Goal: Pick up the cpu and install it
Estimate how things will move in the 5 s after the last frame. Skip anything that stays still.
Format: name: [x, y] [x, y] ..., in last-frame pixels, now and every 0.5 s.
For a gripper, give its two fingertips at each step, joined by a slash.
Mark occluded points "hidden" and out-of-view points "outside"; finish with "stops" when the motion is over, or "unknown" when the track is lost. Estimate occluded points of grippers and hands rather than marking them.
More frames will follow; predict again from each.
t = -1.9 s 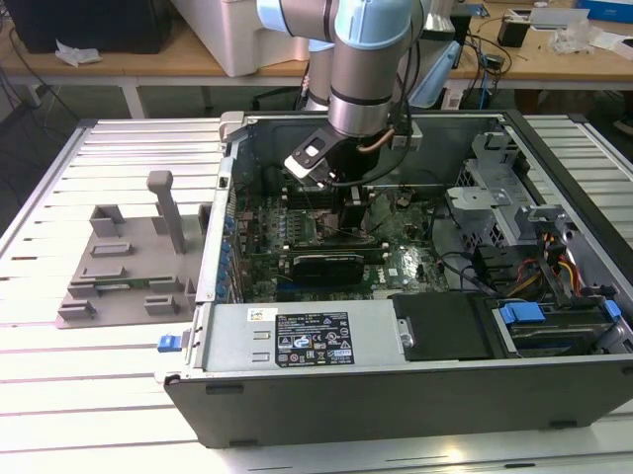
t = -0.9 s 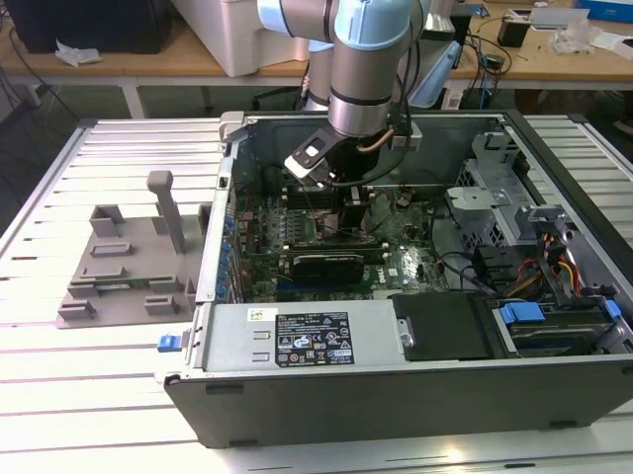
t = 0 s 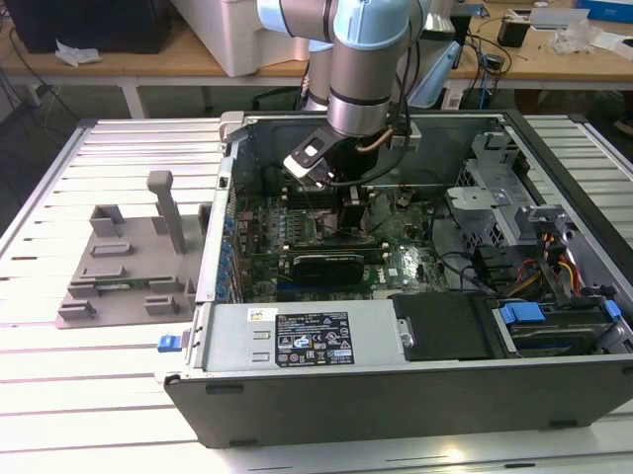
gripper: [342, 234]/[338, 215] [342, 235]/[338, 214] [343, 236]/[338, 214] [344, 237]/[339, 214] [344, 235]/[339, 213] [345, 228]/[340, 208] [342, 225]/[340, 214] [340, 221]/[340, 220] [339, 224]/[339, 223] [352, 206]/[352, 206] [353, 195]/[353, 195]

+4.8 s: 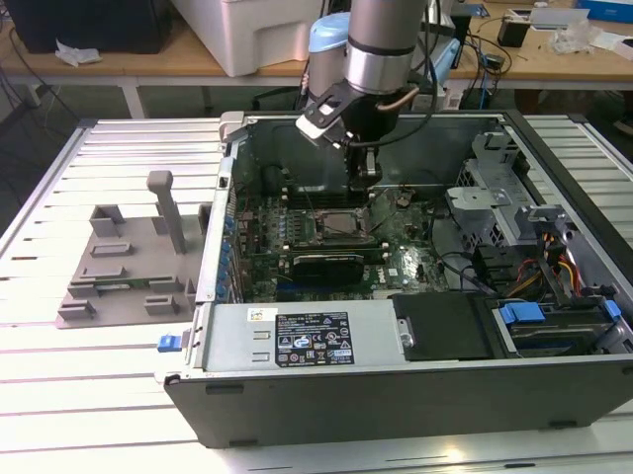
gripper: [352, 201]/[352, 200] [354, 189]/[354, 189] [355, 178]/[355, 178] [356, 173]/[356, 172] [356, 173]/[356, 172] [369, 172]/[369, 172] [386, 176]/[386, 176] [403, 184]/[403, 184] [402, 190]/[402, 190] [401, 196]/[400, 196] [389, 197]/[388, 197]

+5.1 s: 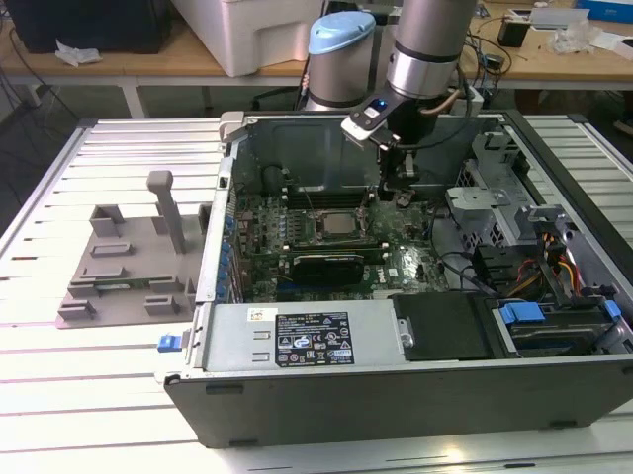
metal CPU socket cover frame: [371, 206] [364, 206] [358, 207] [353, 209] [349, 212] [344, 215] [339, 218] [339, 220] stops
gripper: [386, 197]/[386, 197] [373, 198]/[373, 197] [366, 198]/[366, 198] [356, 201]/[356, 201] [340, 207]/[340, 206] [325, 216]/[325, 216] [318, 221]/[318, 221] [318, 222]/[318, 222] [324, 221]/[324, 221] [335, 220]/[335, 220] [340, 216]/[340, 216]

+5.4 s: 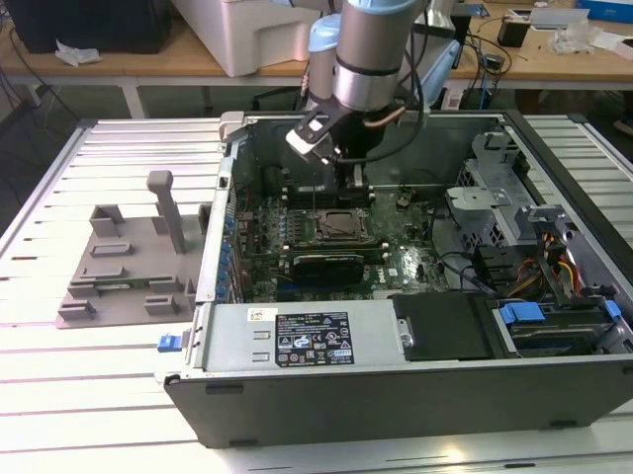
gripper: [341, 206]/[341, 205] [342, 193]/[342, 192] stops

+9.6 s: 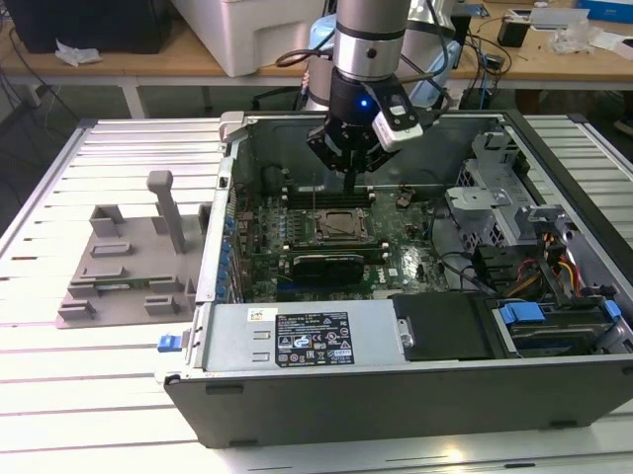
gripper: [348, 191]/[348, 191] [348, 190]/[348, 190] [348, 190]/[348, 190] [349, 190]/[348, 190] [349, 190]/[348, 190] [349, 190]/[348, 190] [349, 190]/[349, 191] [349, 191]/[349, 191] [345, 191]/[345, 191] [326, 191]/[326, 191] [311, 190]/[311, 190]

